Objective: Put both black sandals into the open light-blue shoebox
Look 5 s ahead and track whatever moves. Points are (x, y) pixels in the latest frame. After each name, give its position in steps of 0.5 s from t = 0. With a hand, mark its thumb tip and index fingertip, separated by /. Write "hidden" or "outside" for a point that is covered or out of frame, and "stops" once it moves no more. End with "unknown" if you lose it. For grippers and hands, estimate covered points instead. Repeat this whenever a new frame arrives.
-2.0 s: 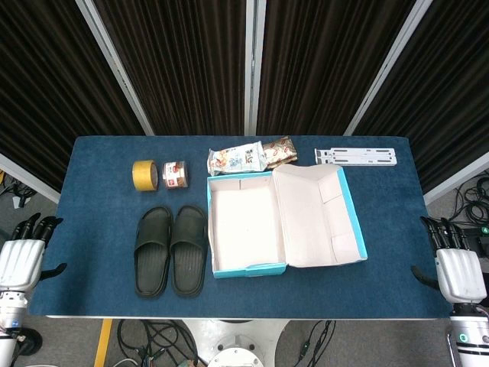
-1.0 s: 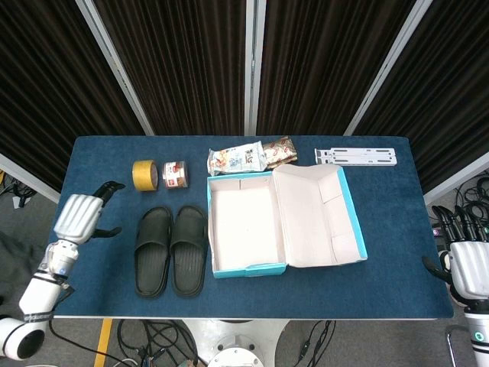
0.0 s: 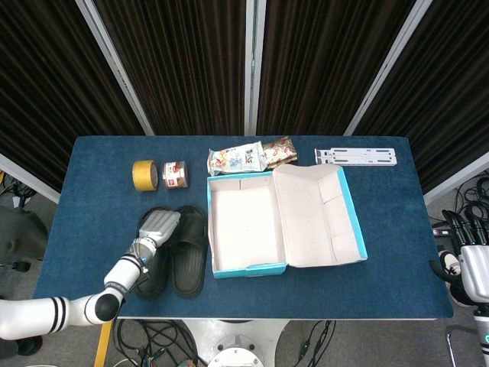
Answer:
black sandal: (189, 251) (188, 253) (182, 251) (168, 235) (209, 210) (237, 206) (251, 211) (255, 215) (256, 225) stops
left robot hand: (178, 242)/(186, 213) (183, 244)/(191, 219) (176, 242)/(185, 214) (161, 230)/(169, 196) (192, 207)/(201, 170) (222, 203)/(232, 167) (238, 211)/(248, 174) (241, 215)/(248, 180) (241, 223)/(249, 192) (243, 224)/(249, 185) (242, 225)/(253, 178)
right robot hand: (430, 261)/(442, 210) (430, 260)/(443, 210) (432, 259)/(446, 209) (433, 258)/(447, 207) (433, 254)/(445, 204) (436, 255)/(447, 203) (436, 256)/(449, 204) stops

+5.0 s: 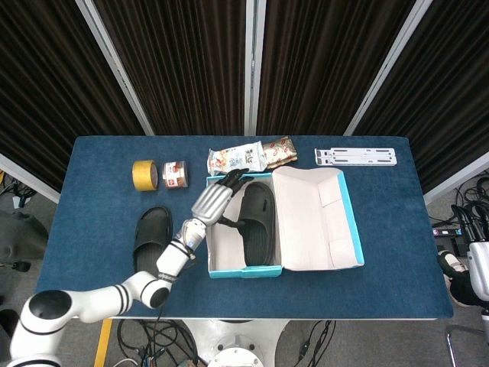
black sandal: (153, 252) (153, 252) (153, 252) (155, 250) (159, 214) (197, 203) (220, 209) (224, 220) (226, 228) stops
left robot hand: (242, 225)/(253, 178) (147, 229)/(157, 186) (140, 242)/(153, 213) (143, 240)/(153, 212) (145, 214)/(145, 179) (181, 204)/(184, 167) (204, 212)/(211, 174) (210, 222)/(216, 187) (213, 228)/(218, 195) (214, 233)/(224, 195) (209, 236)/(225, 195)
right robot hand: (439, 256)/(452, 206) (432, 254)/(444, 203) (429, 254)/(442, 203) (431, 254)/(444, 203) (432, 254)/(444, 203) (435, 256)/(446, 205) (435, 256)/(447, 206) (435, 256)/(446, 205) (435, 256)/(446, 205) (437, 257)/(449, 207) (439, 258)/(452, 208)

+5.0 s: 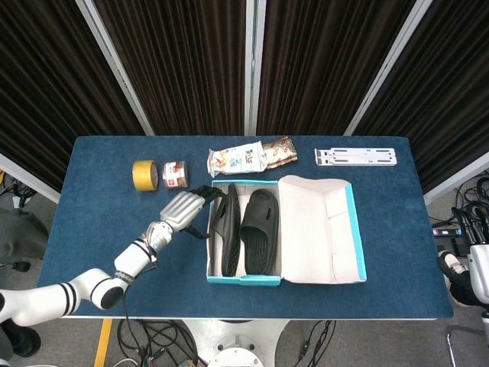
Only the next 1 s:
robot's left hand: (216, 210) (224, 216) (225, 218)

